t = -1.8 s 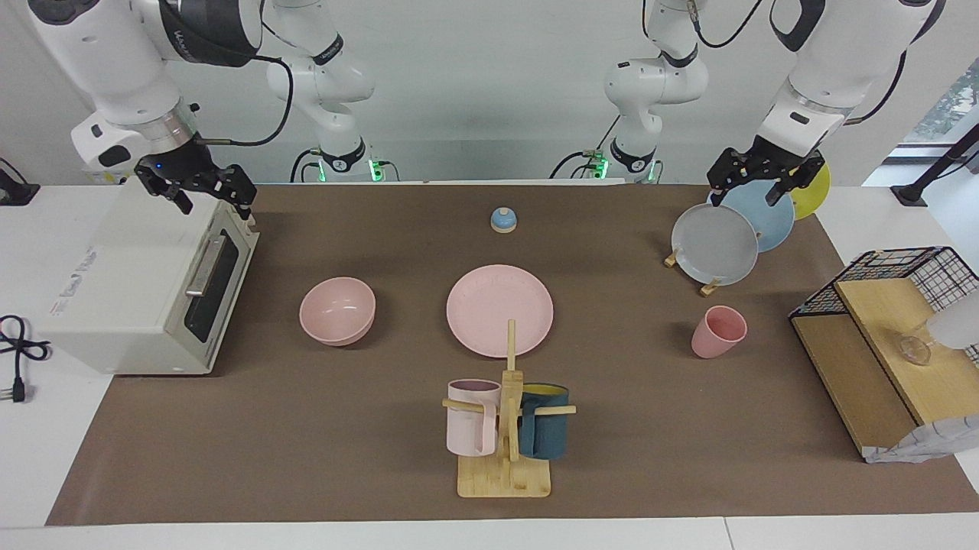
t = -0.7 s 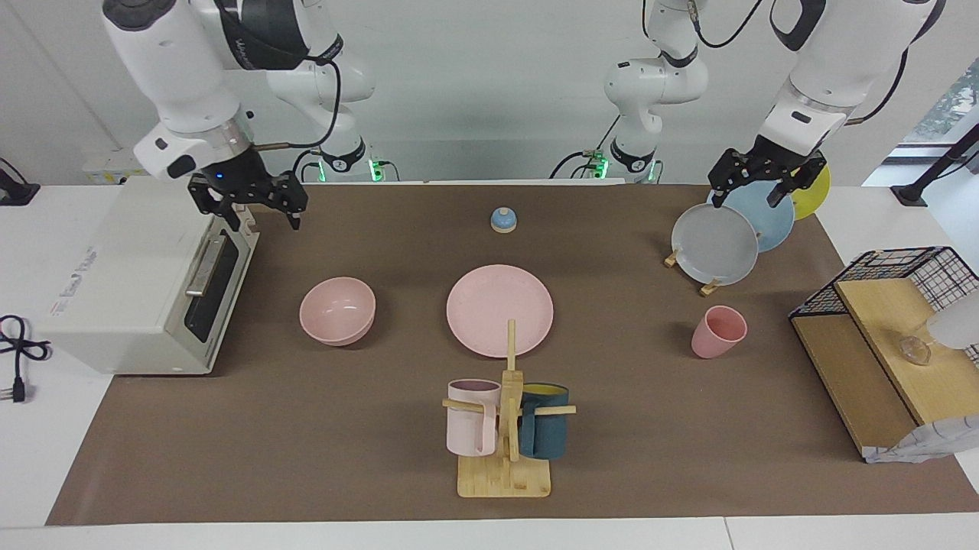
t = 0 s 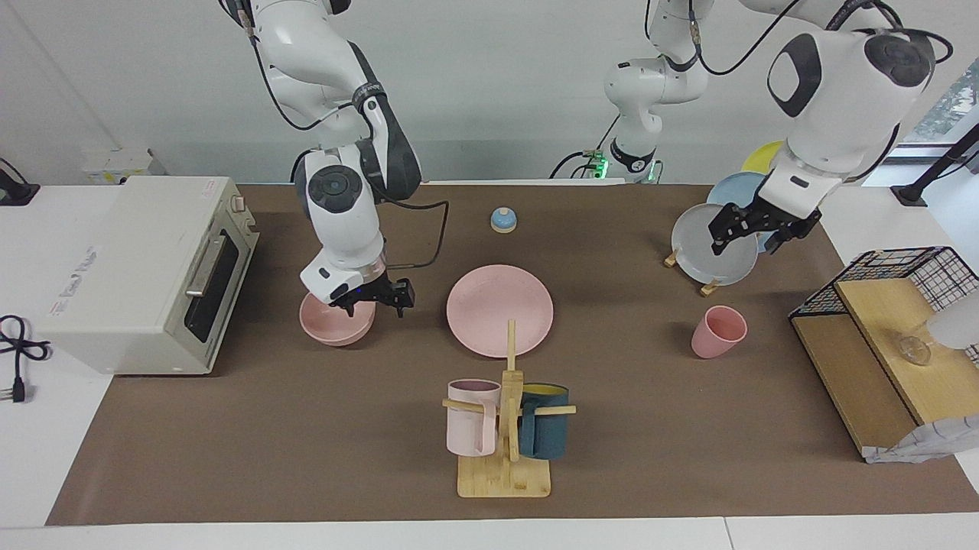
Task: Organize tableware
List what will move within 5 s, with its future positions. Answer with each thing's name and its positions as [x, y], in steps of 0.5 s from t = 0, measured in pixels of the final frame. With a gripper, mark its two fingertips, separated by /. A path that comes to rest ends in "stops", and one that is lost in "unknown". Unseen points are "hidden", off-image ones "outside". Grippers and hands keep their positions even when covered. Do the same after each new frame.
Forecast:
pink bowl: [337, 310] [337, 310] [344, 307] [397, 296] [467, 291] [503, 294] stops
pink cup without handle: [717, 332] [717, 332] [717, 332] [717, 332] [717, 332] [719, 332] [732, 331] [748, 313] [672, 269] [554, 261] [526, 275]
robot's left gripper: [719, 252]/[768, 250] [703, 318]/[748, 316] [690, 326]/[733, 324] [686, 330]/[728, 328] [685, 333]/[720, 331] [702, 334]/[706, 334] [717, 332]/[720, 332] [738, 292]/[740, 292] [667, 259]/[670, 259] [531, 256]/[534, 255] [492, 279]/[495, 279]
robot's right gripper: [353, 313]/[398, 314] [357, 311]/[398, 313] [370, 314]/[378, 314] [434, 294]/[436, 294] [532, 294]/[534, 294] [530, 296]/[532, 296] [529, 296]/[531, 296] [504, 293]/[534, 294] [330, 267]/[385, 269] [273, 241]/[326, 248] [229, 234]/[279, 242]

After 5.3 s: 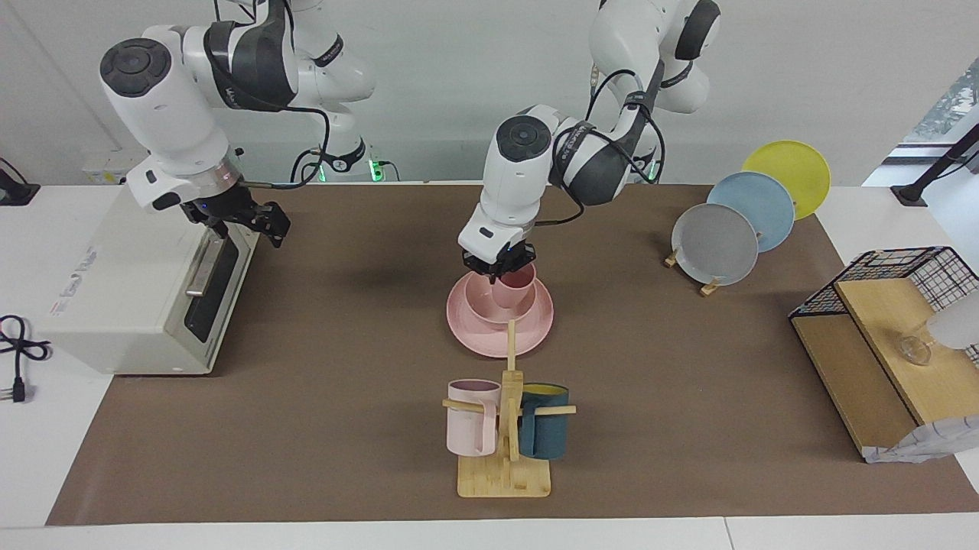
robot's left gripper: [489, 285]/[492, 285] [482, 288]/[484, 288] [481, 291]/[483, 291] [474, 292]/[495, 289] [523, 266]/[569, 259] [681, 231]/[732, 229] [710, 216]/[760, 218] [711, 204]/[761, 207] [702, 199]/[752, 197] [710, 199]/[760, 196] [714, 197]/[764, 194]
robot's right gripper: [225, 237]/[275, 244] [206, 242]/[258, 247] [203, 241]/[254, 246] [198, 239]/[249, 245] [197, 237]/[248, 244] [192, 235]/[243, 242] [194, 236]/[245, 243] [187, 224]/[240, 230] [185, 214]/[238, 220] stops

